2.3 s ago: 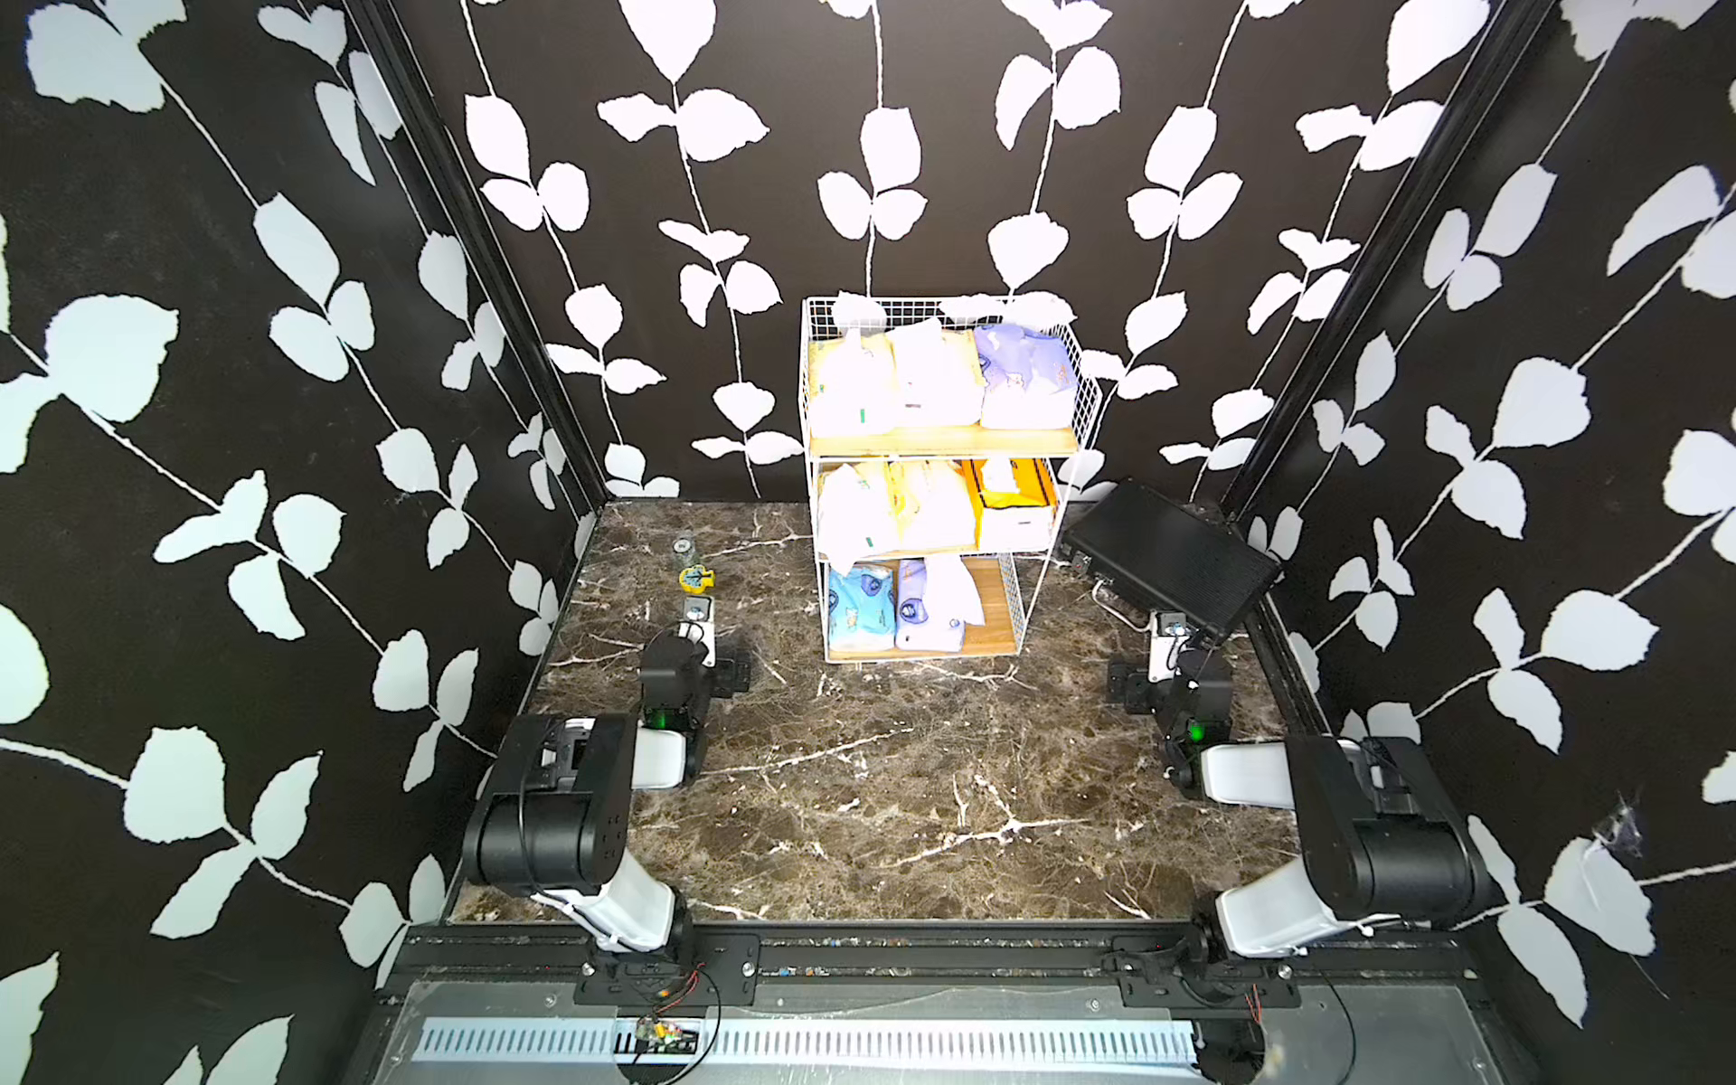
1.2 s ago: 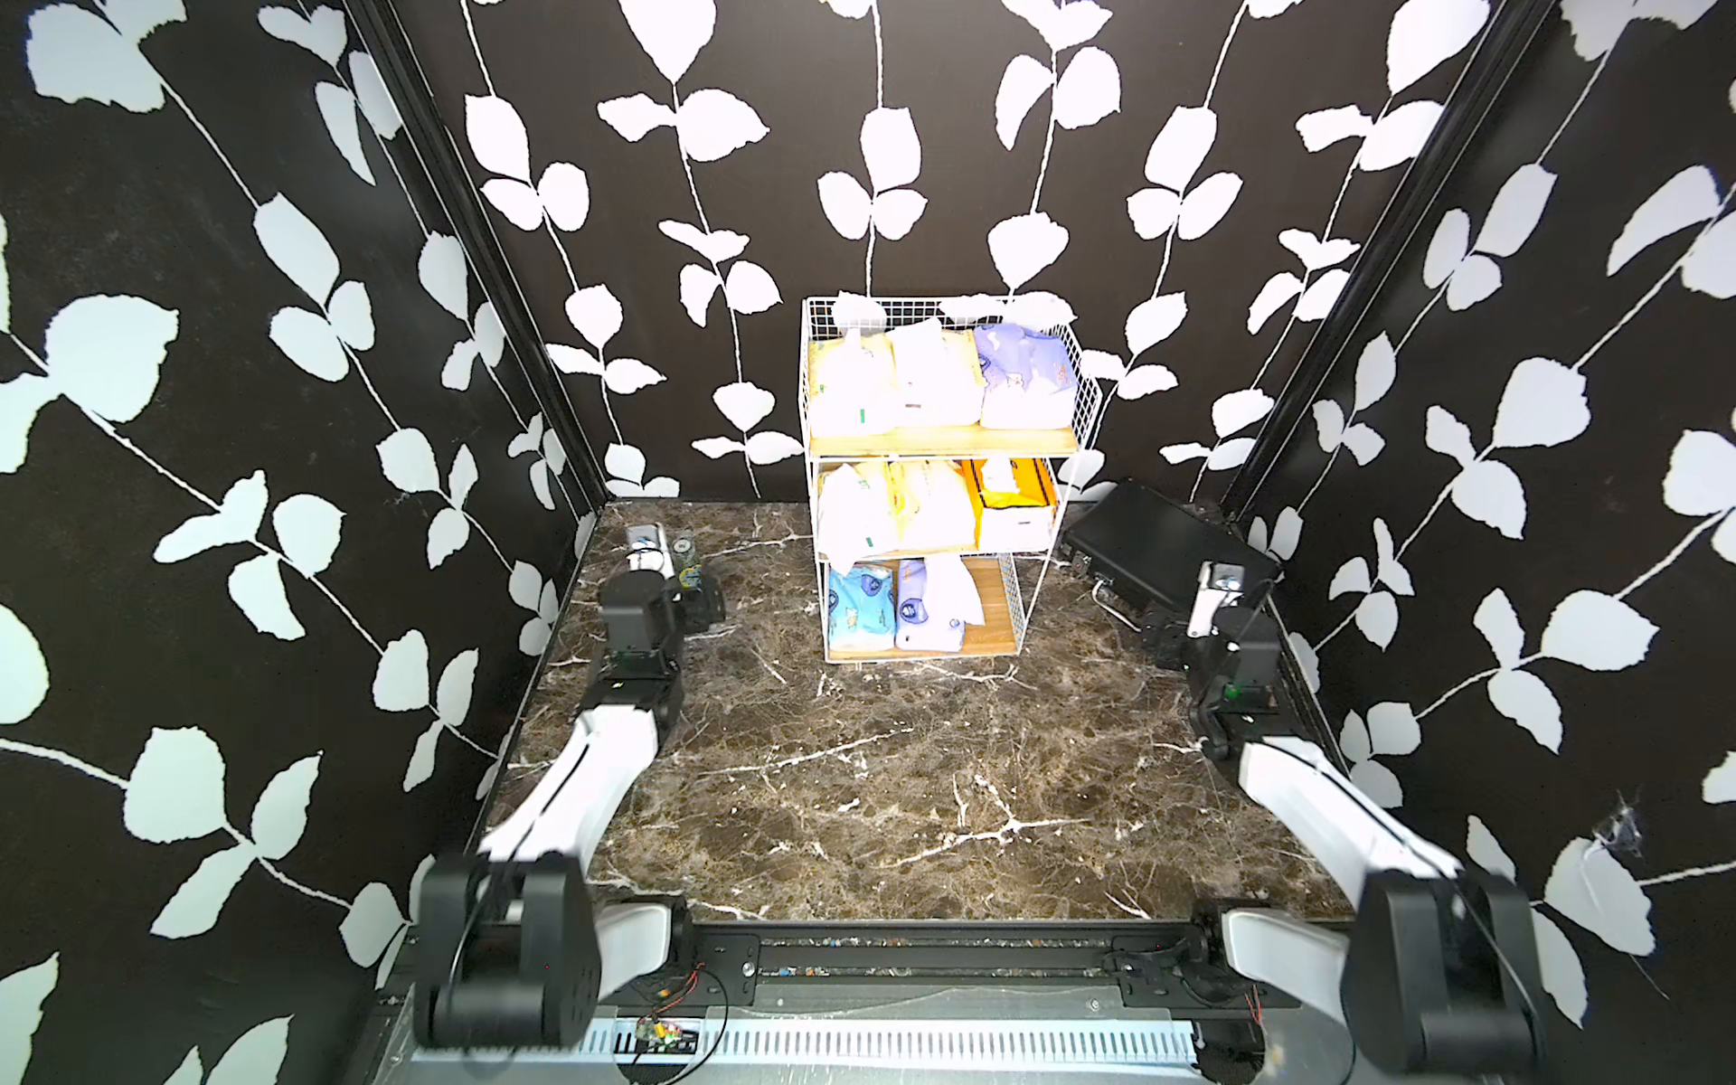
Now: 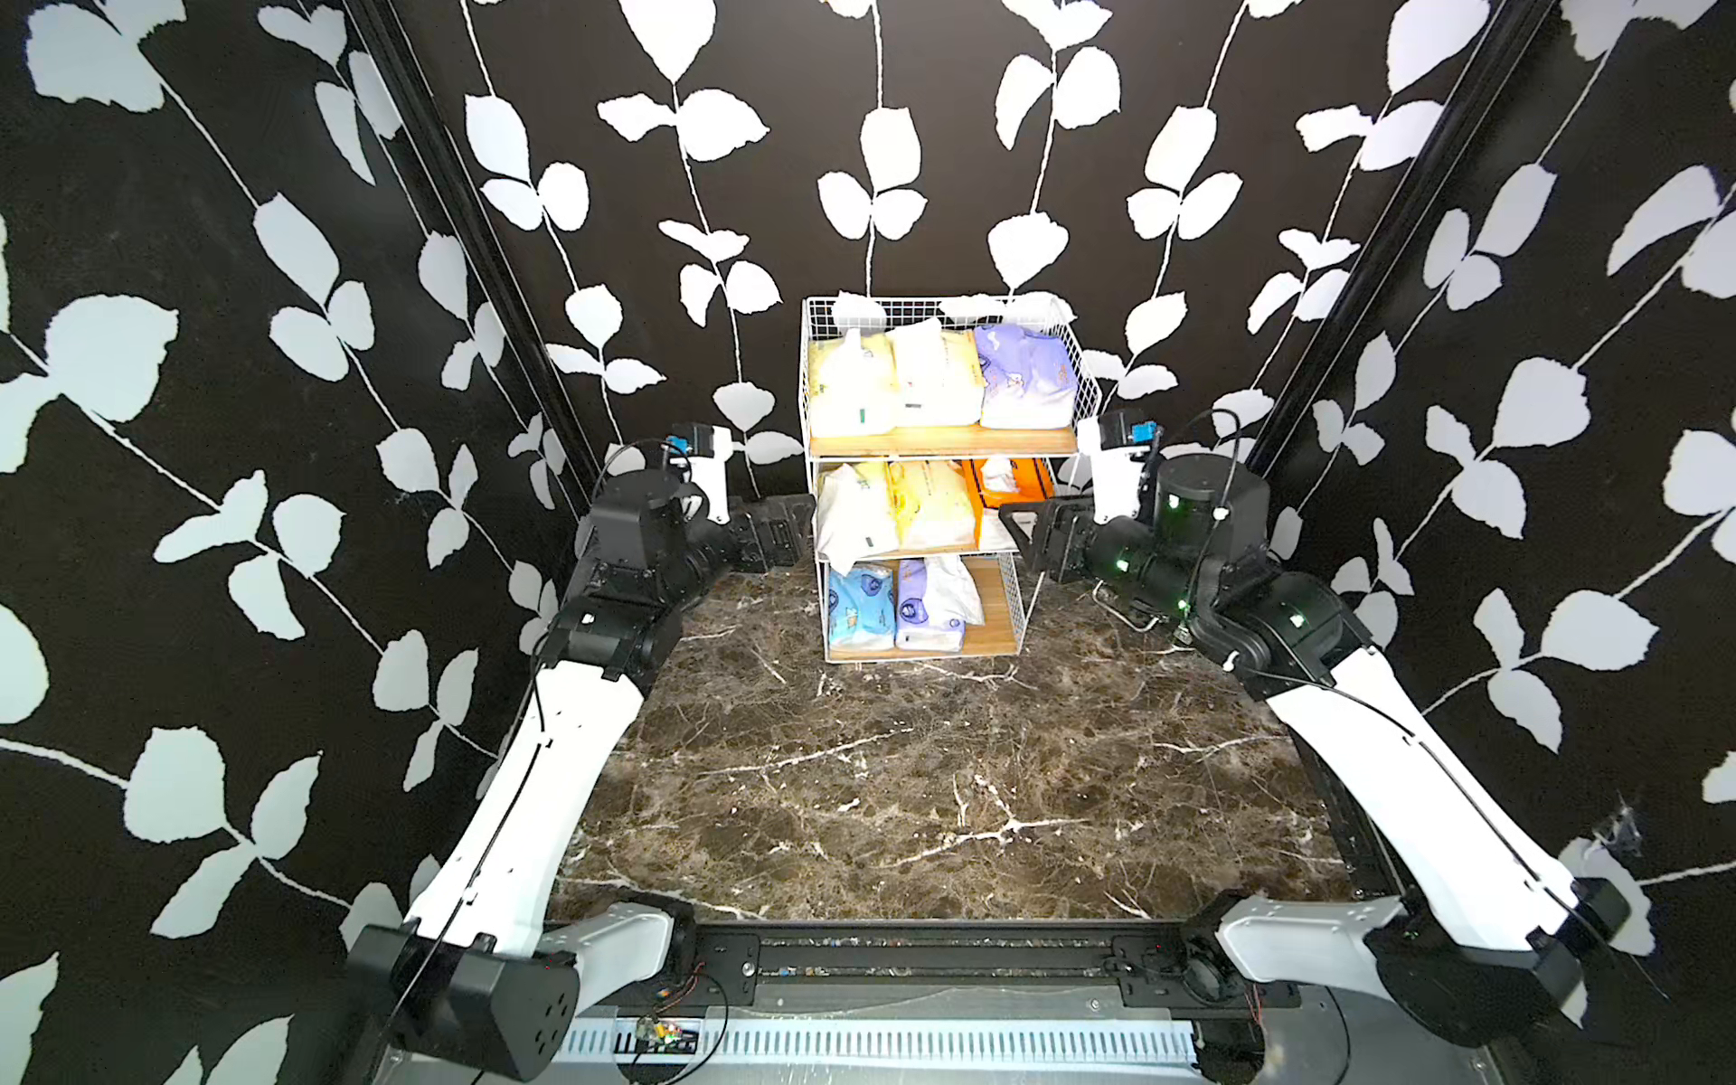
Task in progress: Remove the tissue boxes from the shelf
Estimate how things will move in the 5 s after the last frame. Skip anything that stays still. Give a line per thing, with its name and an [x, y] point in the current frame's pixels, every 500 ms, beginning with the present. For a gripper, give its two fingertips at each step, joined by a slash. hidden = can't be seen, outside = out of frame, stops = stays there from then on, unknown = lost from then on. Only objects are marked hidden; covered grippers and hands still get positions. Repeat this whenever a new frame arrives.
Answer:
yellow tissue pack: [852, 385] [852, 385] [852, 385] [852, 385] [860, 399] [865, 407] [863, 406] [864, 402] [874, 397] [909, 463] [853, 643]
robot's left gripper: [751, 498]/[815, 503] [768, 514]/[829, 526] [771, 512]/[831, 532] [769, 515]/[829, 535] [768, 516]/[829, 538] [769, 516]/[829, 539] [769, 516]/[830, 539] [769, 516]/[829, 539] [751, 517]/[816, 537] [683, 561]/[757, 570] [671, 633]/[742, 631]
robot's right gripper: [1002, 508]/[1044, 503] [936, 418]/[974, 417] [868, 414]/[904, 413] [873, 412]/[889, 412] [887, 411]/[888, 411] [890, 447]/[925, 440] [873, 441]/[907, 432] [874, 438]/[879, 436] [896, 432]/[897, 431] [940, 494]/[941, 493] [883, 686]/[883, 685]

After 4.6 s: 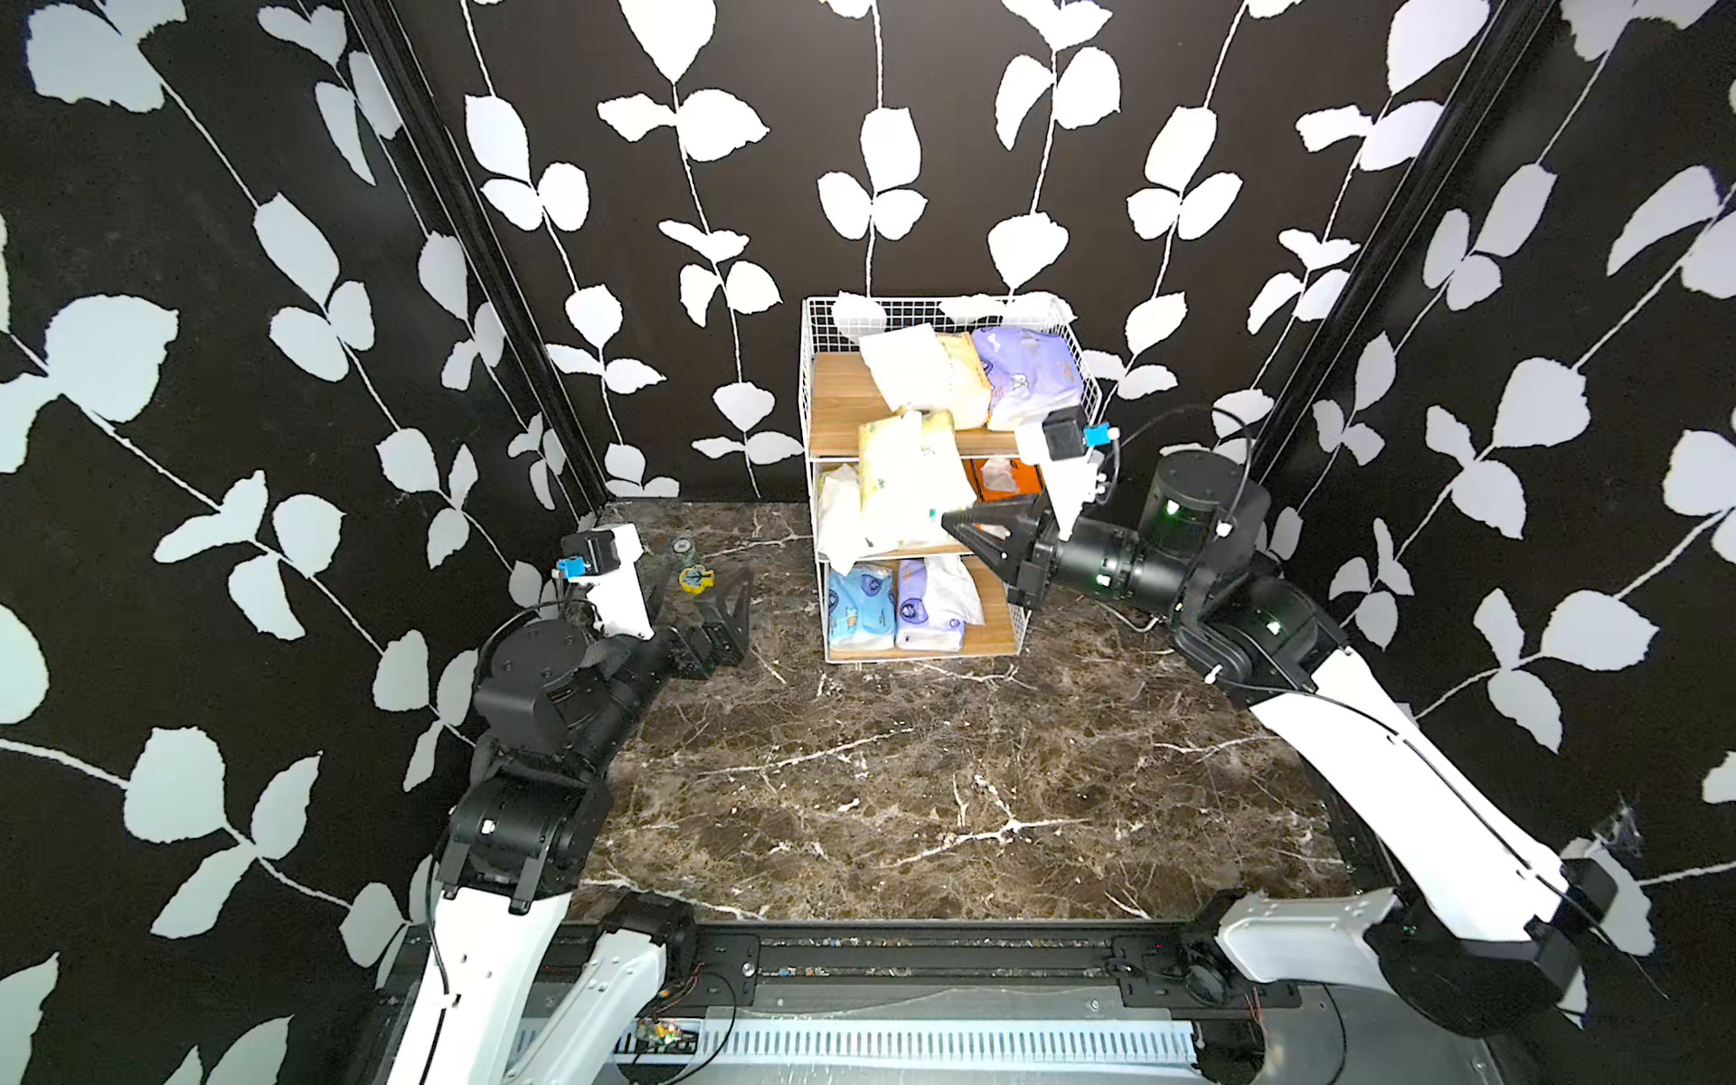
yellow tissue pack: [917, 480] [838, 684] [826, 774] [829, 787] [830, 785] [827, 772] [820, 762] [806, 762] [792, 762] stops
robot's left gripper: [681, 573]/[754, 579] [670, 646]/[740, 642] [682, 700]/[744, 685] [705, 732]/[760, 710] [740, 721]/[791, 699] [745, 750]/[793, 729] [750, 714]/[799, 699] [766, 732]/[811, 718] [732, 746]/[783, 733] [746, 619]/[802, 609] [770, 586]/[822, 578]
robot's right gripper: [941, 523]/[941, 522] [868, 720]/[869, 719] [858, 808]/[859, 807] [887, 809]/[903, 790] [886, 829]/[903, 812] [865, 787]/[883, 773] [874, 758]/[892, 747] [867, 761]/[886, 753] [853, 761]/[872, 752] [923, 604]/[952, 592] [995, 449]/[1031, 448]

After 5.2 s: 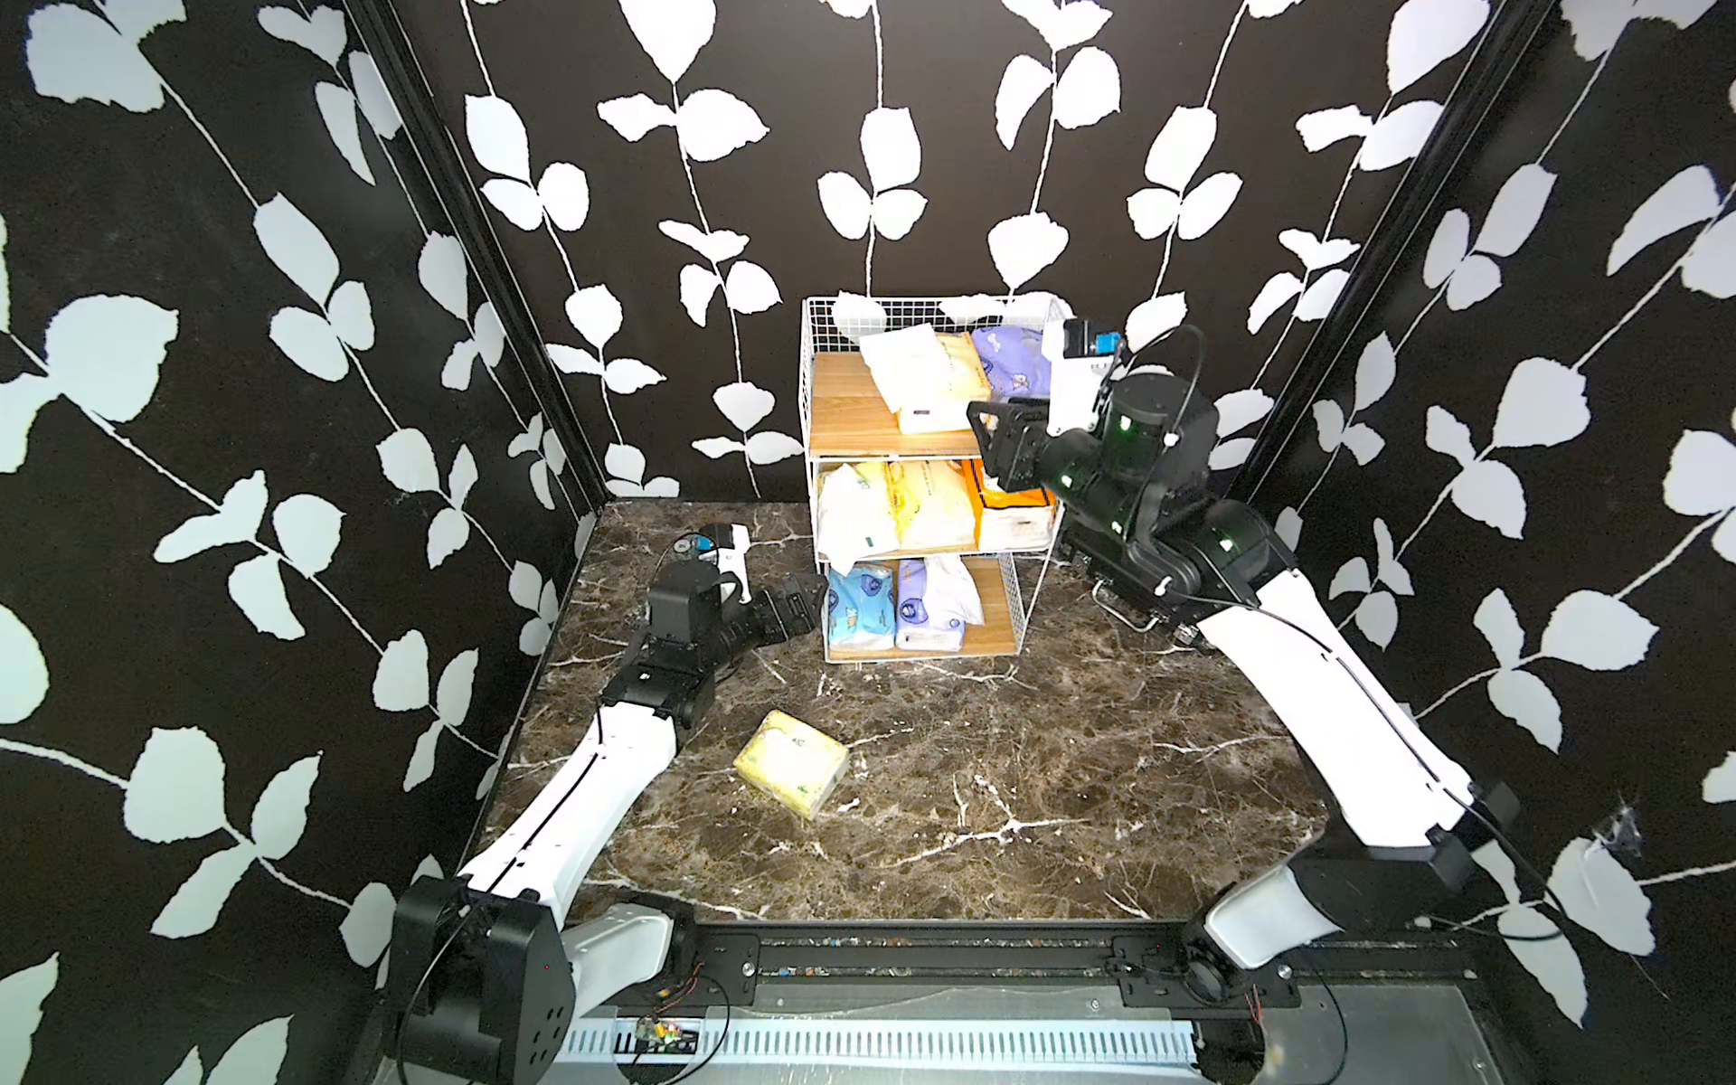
yellow pack with large white tissue: [936, 382] [930, 382] [913, 376] [909, 375] [907, 377] stops
robot's right gripper: [971, 406]/[1007, 403] [961, 371]/[997, 370] [922, 389]/[953, 388] [941, 385]/[974, 388] [922, 391]/[952, 395] [928, 391]/[929, 391] [934, 404]/[944, 404] [928, 398]/[961, 401] [914, 403]/[945, 406] [911, 390]/[945, 396] [928, 394]/[931, 394]

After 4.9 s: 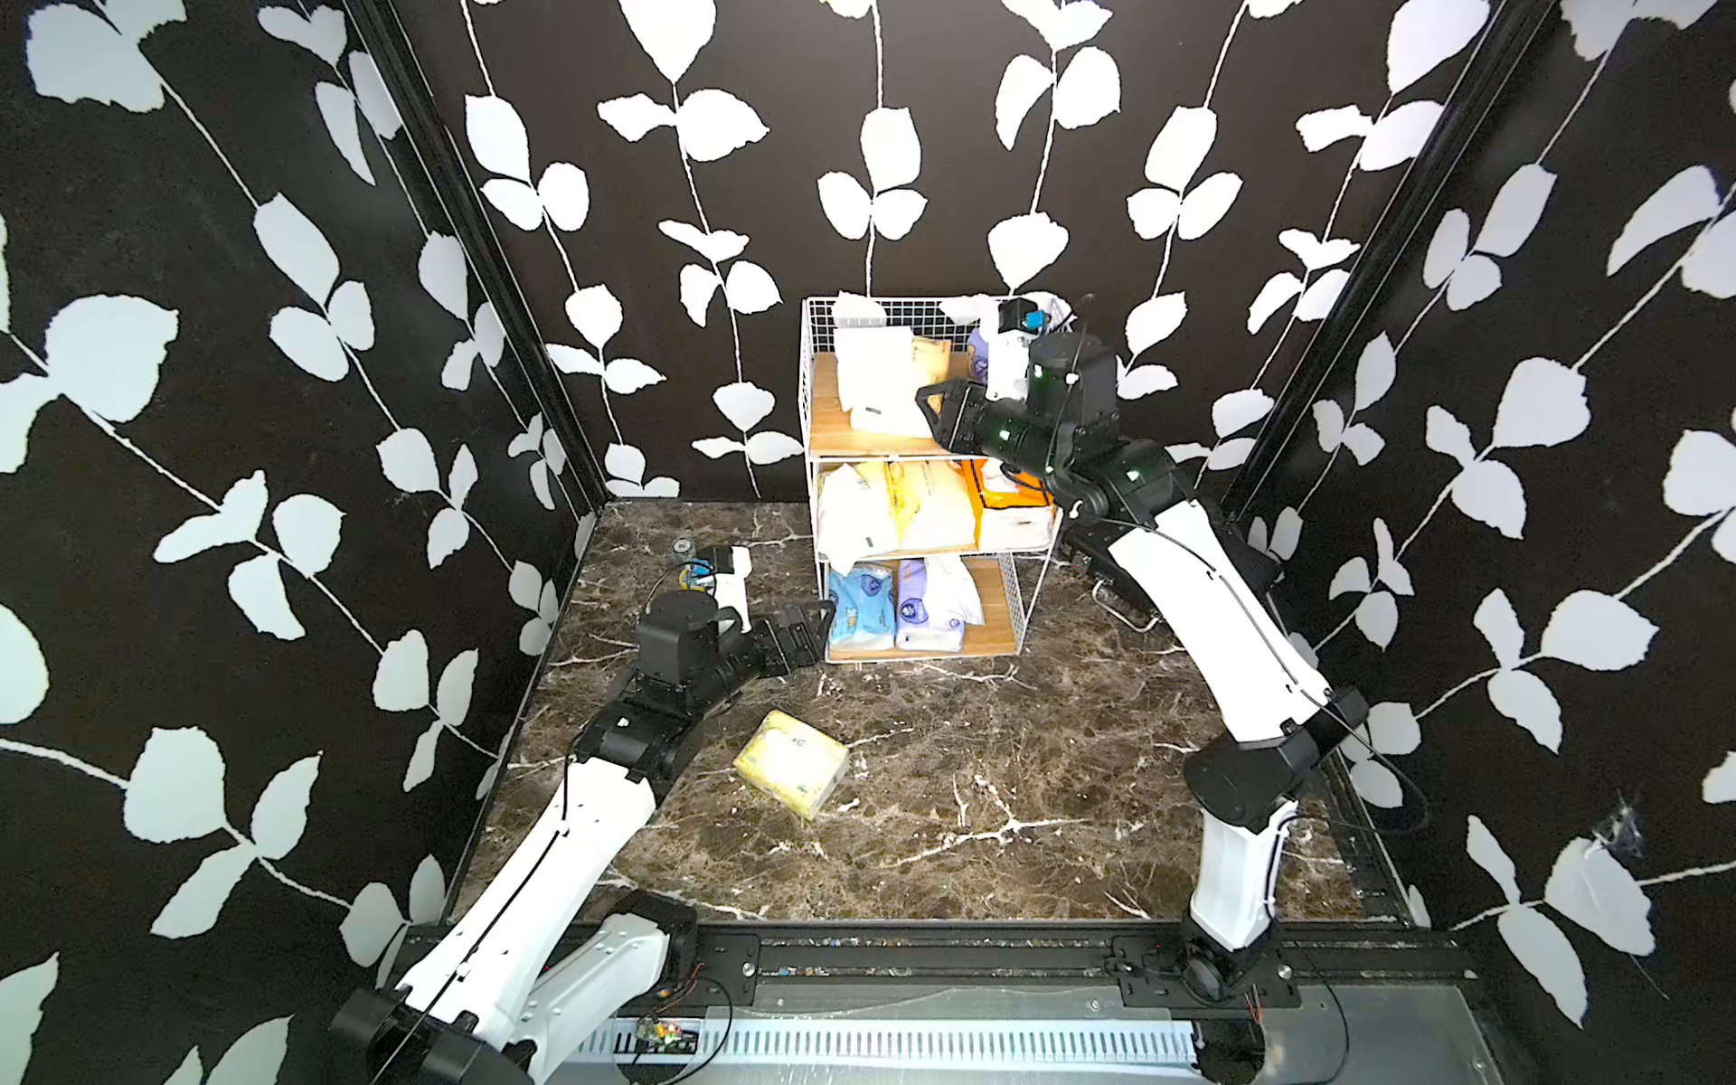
yellow pack with large white tissue: [895, 382] [892, 391] [920, 407] [930, 537] [908, 737] [900, 821] [868, 805] [853, 769] stops
robot's left gripper: [782, 612]/[834, 606] [781, 611]/[833, 605] [783, 604]/[834, 599] [746, 609]/[806, 602] [725, 648]/[789, 636] [718, 675]/[782, 660] [703, 694]/[764, 672] [696, 711]/[757, 689] [702, 669]/[762, 653] [726, 694]/[780, 677] [729, 701]/[780, 681]
robot's right gripper: [920, 394]/[938, 397] [936, 398]/[939, 398] [968, 412]/[970, 412] [979, 533]/[980, 532] [940, 744]/[942, 743] [935, 816]/[937, 814] [894, 791]/[896, 790] [887, 751]/[899, 742] [926, 731]/[946, 717] [956, 777]/[979, 765] [951, 760]/[974, 748]

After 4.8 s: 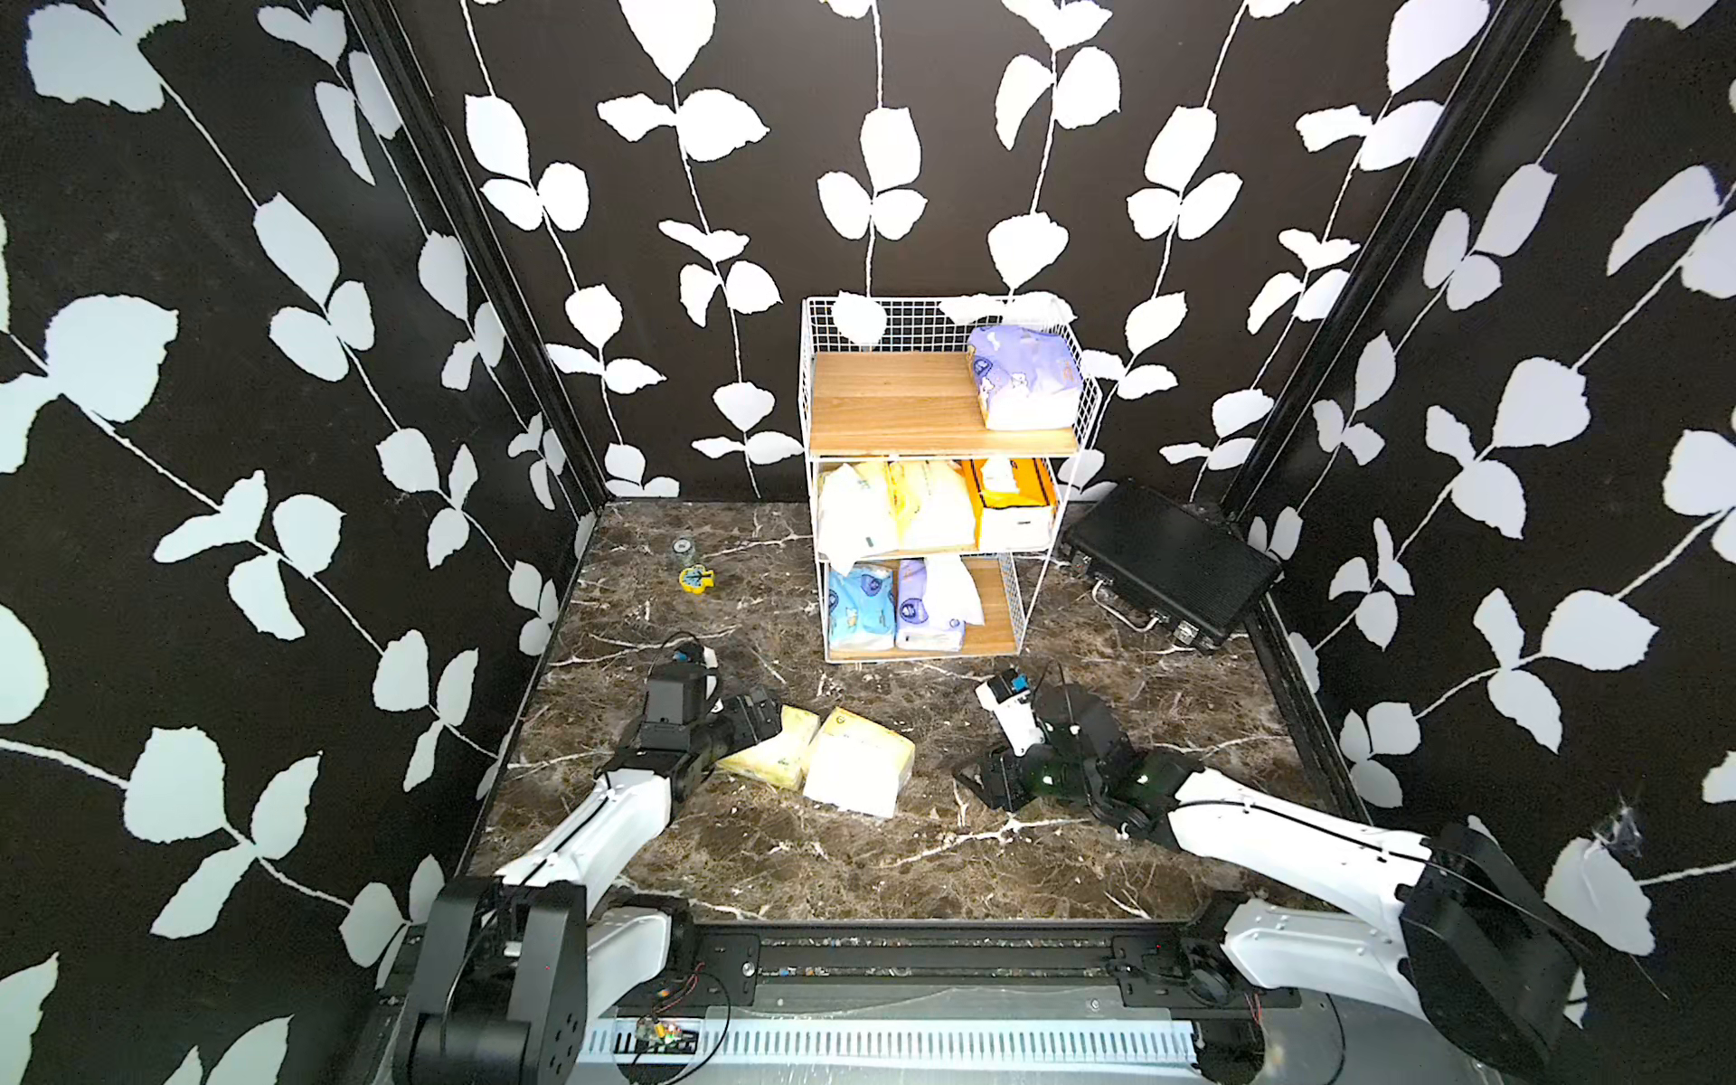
purple tissue pack: [1025, 377] [1025, 377] [1025, 377] [1025, 377] [1019, 371] [1015, 366] [1015, 366] [1013, 366] [1011, 366] [1005, 367] [981, 382]
robot's left gripper: [729, 710]/[781, 690] [717, 632]/[773, 619] [771, 557]/[825, 554] [800, 543]/[853, 543] [810, 545]/[862, 548] [810, 552]/[863, 556] [808, 549]/[866, 554] [800, 531]/[863, 537] stops
robot's right gripper: [953, 772]/[977, 760] [968, 659]/[994, 647] [1032, 454]/[1078, 456] [1017, 386]/[1070, 395] [986, 399]/[1033, 407] [991, 402]/[993, 402] [1030, 365]/[1090, 373] [1002, 372]/[1064, 387] [993, 359]/[1059, 379] [988, 368]/[1036, 382] [998, 379]/[1000, 379]

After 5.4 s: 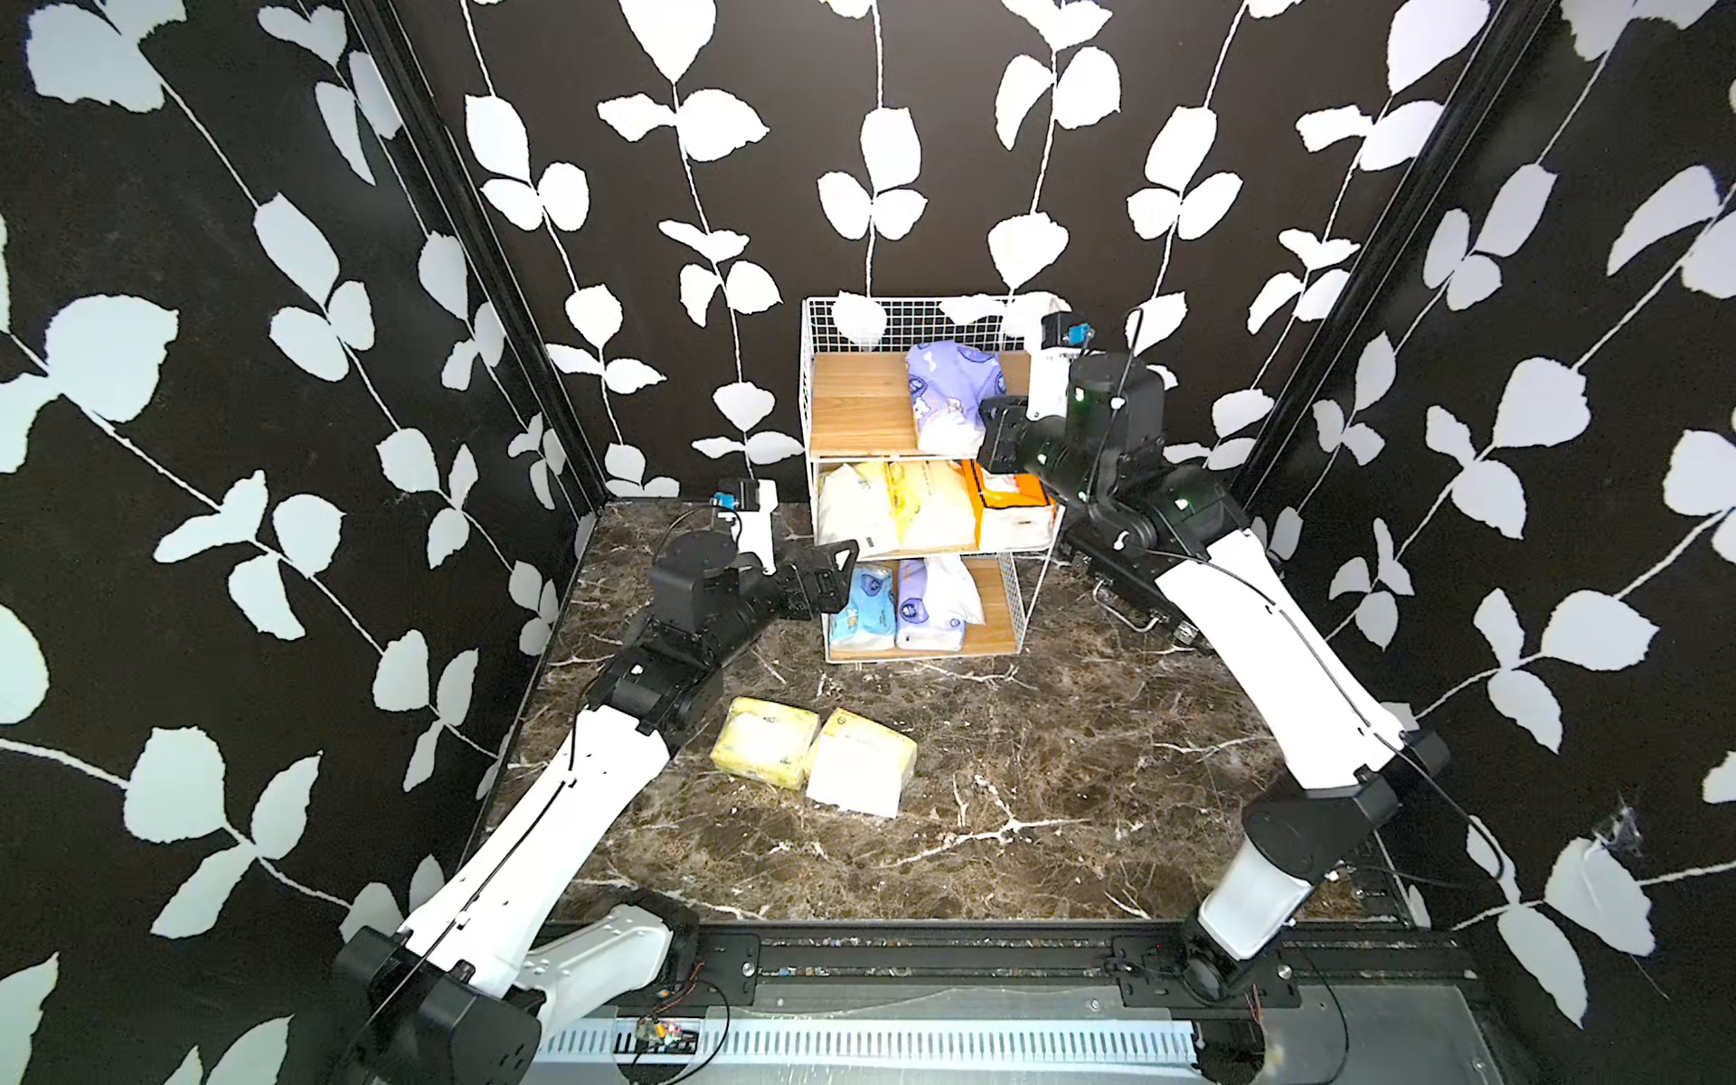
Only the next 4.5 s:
purple tissue pack: [958, 399] [959, 403] [960, 408] [954, 410] [958, 476] [959, 663] [972, 760] [980, 780] stops
robot's left gripper: [796, 542]/[858, 547] [799, 543]/[860, 548] [799, 543]/[860, 548] [800, 544]/[861, 549] [744, 563]/[813, 567] [698, 649]/[770, 646] [699, 693]/[766, 684] [705, 694]/[771, 683] [720, 675]/[786, 667] [745, 670]/[807, 658]
robot's right gripper: [982, 406]/[983, 407] [973, 411]/[1030, 412] [965, 418]/[1008, 421] [980, 419]/[983, 419] [1014, 441]/[1018, 440] [990, 668]/[992, 667] [1001, 747]/[1003, 746] [1003, 769]/[1023, 760] [1041, 715]/[1088, 706] [973, 773]/[1009, 756]

